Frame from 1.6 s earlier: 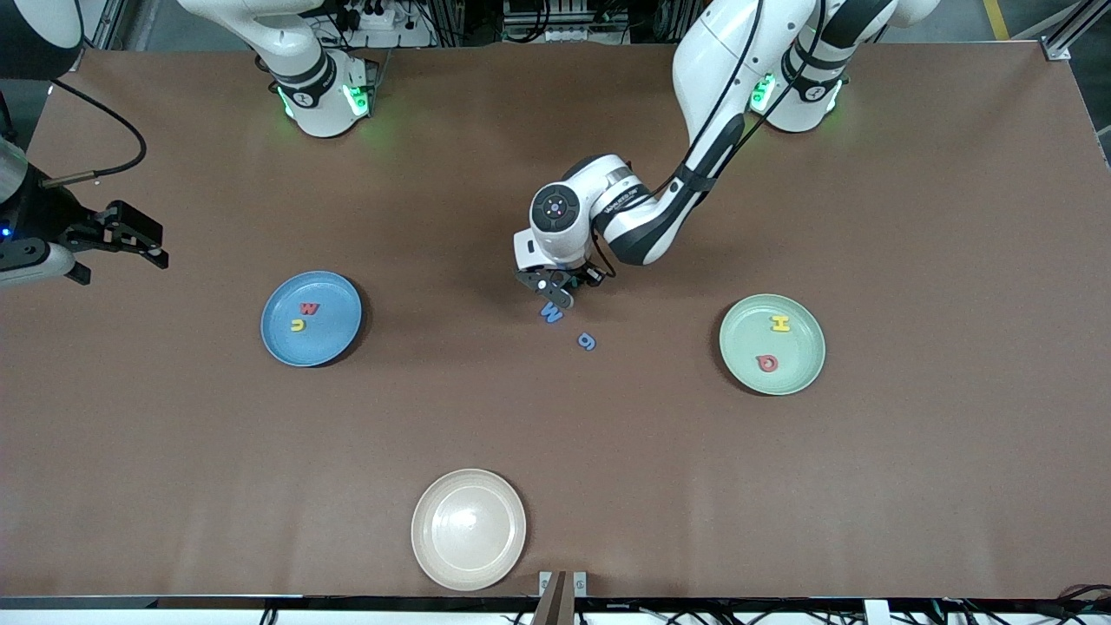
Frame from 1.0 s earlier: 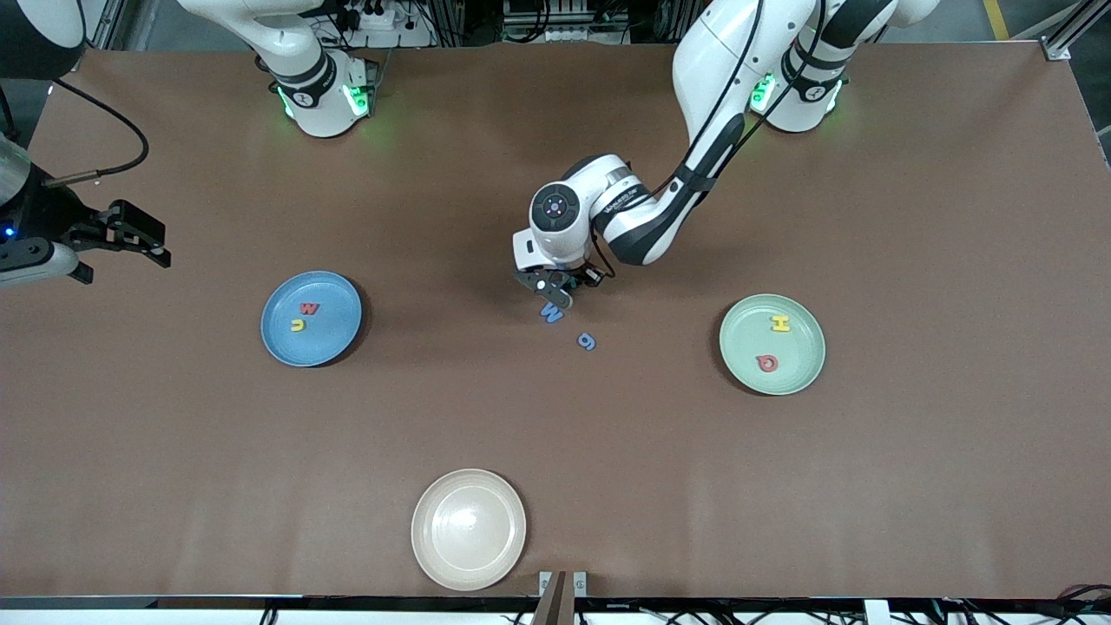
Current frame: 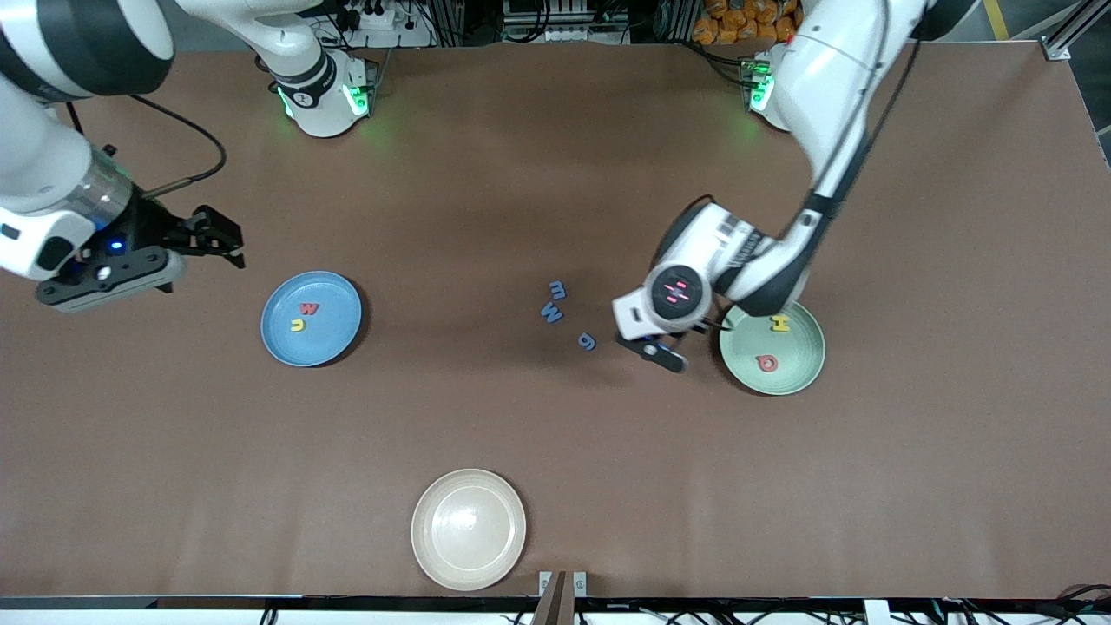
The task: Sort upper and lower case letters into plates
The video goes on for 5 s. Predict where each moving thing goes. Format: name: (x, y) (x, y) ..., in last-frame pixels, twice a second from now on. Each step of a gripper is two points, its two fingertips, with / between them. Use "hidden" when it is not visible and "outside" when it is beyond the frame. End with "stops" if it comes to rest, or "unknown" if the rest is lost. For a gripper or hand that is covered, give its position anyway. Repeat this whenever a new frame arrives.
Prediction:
robot's left gripper: (660, 309)/(677, 317) (769, 322)/(787, 329) (756, 314)/(801, 333) (779, 332)/(830, 350) (810, 339)/(866, 355) (824, 344)/(882, 359) (838, 348)/(898, 361) (838, 346)/(898, 359) (831, 343)/(890, 355) (812, 341)/(869, 353) (711, 328)/(765, 327)
robot's right gripper: (171, 285)/(237, 263) (305, 254)/(368, 234) (502, 263)/(553, 242) (541, 286)/(578, 268) (541, 290)/(574, 279) (543, 290)/(569, 282) (548, 291)/(566, 286) (551, 300)/(563, 297) (514, 304)/(528, 301) (445, 309)/(460, 306) (371, 322)/(385, 319)

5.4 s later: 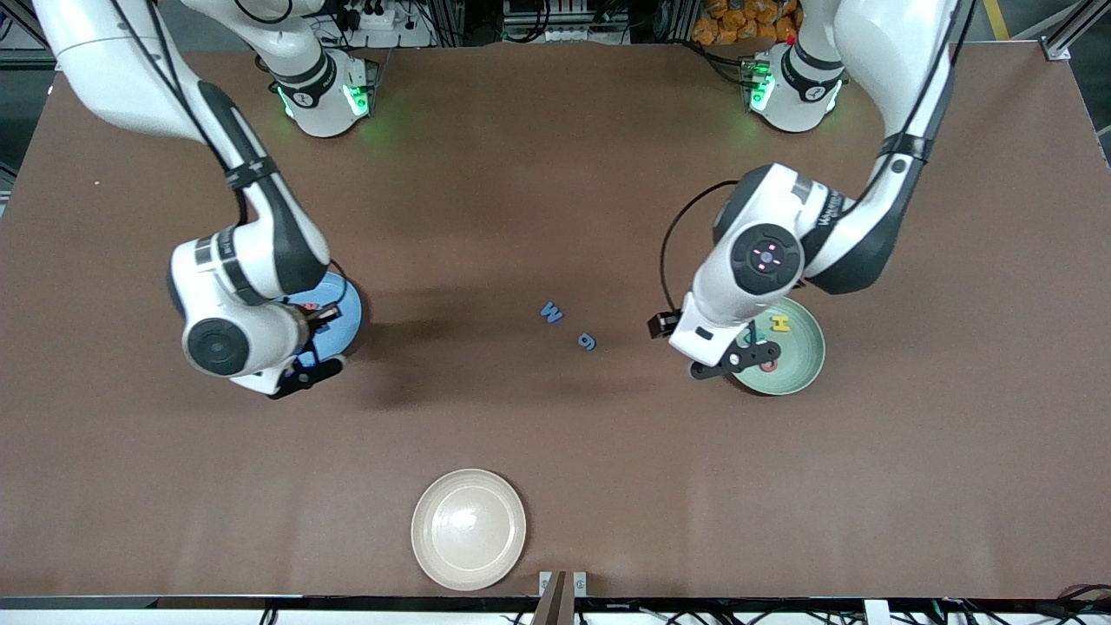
robot's left gripper: (665, 332)/(716, 318) (612, 347)/(651, 316) (544, 351)/(579, 322) (525, 327)/(560, 302) (530, 321)/(561, 300) (538, 319)/(557, 307) (541, 318)/(555, 309) (567, 320)/(581, 311) (653, 333)/(669, 323) (762, 334)/(778, 326) (792, 342)/(808, 335)
robot's right gripper: (312, 322)/(325, 316) (283, 320)/(298, 312) (261, 335)/(304, 313) (197, 327)/(252, 304) (132, 300)/(196, 283) (108, 300)/(175, 286) (89, 296)/(158, 288) (84, 287)/(153, 279) stops

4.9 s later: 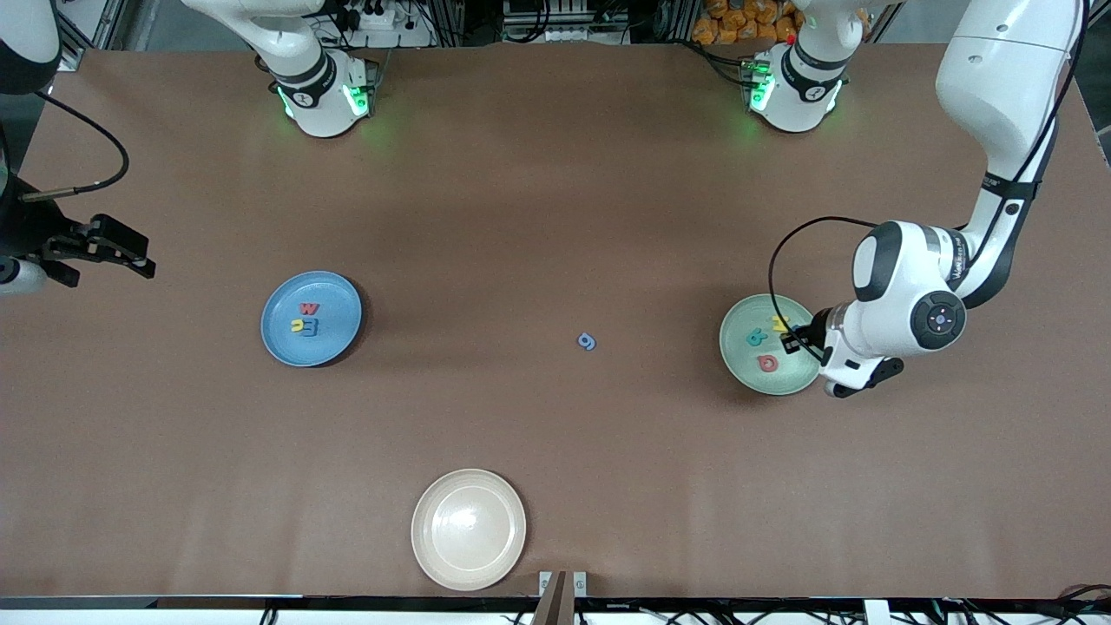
robot's left gripper: (785, 339)/(801, 332) (798, 352)/(826, 341) (800, 365)/(845, 353) (822, 359)/(874, 351) (868, 326)/(930, 316) (887, 316)/(954, 305) (895, 313)/(962, 301) stops
robot's right gripper: (81, 280)/(150, 272) (81, 280)/(151, 272) (83, 281)/(152, 273) (222, 314)/(284, 298) (312, 322)/(372, 301) (455, 318)/(509, 298) (548, 345)/(589, 322) (565, 348)/(597, 328) (573, 350)/(602, 330) stops

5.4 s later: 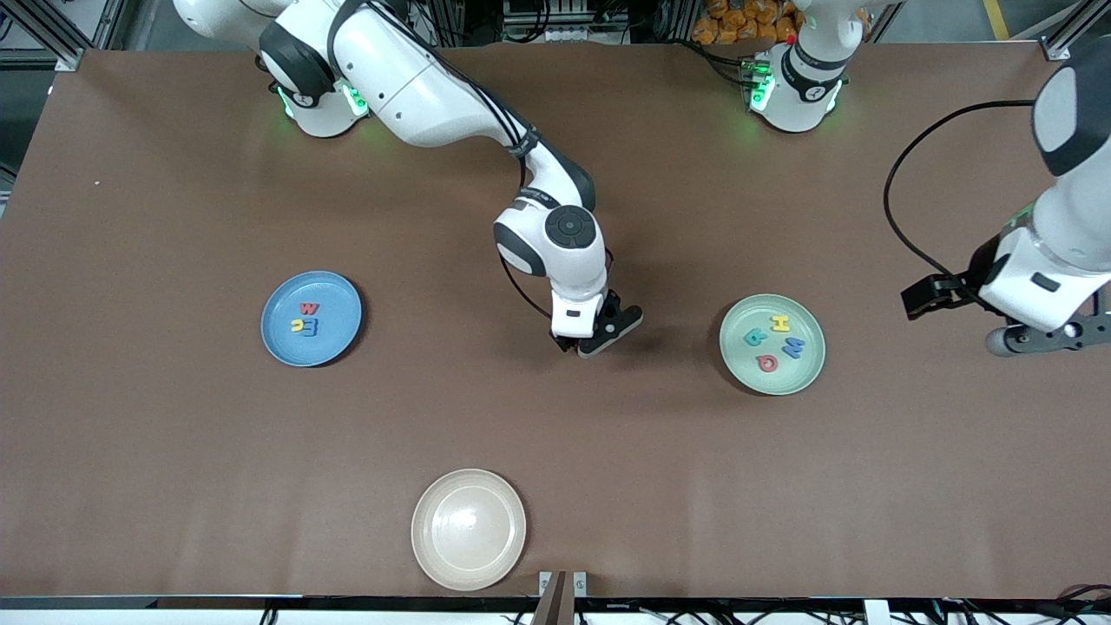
robot's left gripper: (912, 314)/(981, 304) (966, 294)/(1037, 286) (960, 282)/(1033, 281) (961, 281)/(1034, 281) (956, 274)/(1029, 274) (945, 271)/(1016, 273) (945, 264)/(1016, 267) (960, 258)/(1033, 259) (965, 258)/(1038, 259) (979, 248)/(1055, 250) (1020, 220)/(1102, 223)
robot's right gripper: (575, 349)/(600, 332) (575, 349)/(599, 332) (579, 355)/(601, 339) (584, 354)/(596, 346) (583, 360)/(595, 352) (548, 363)/(563, 355) (389, 356)/(405, 348) (293, 339)/(307, 332) (278, 337)/(305, 323) (221, 318)/(269, 293) (98, 288)/(162, 264)

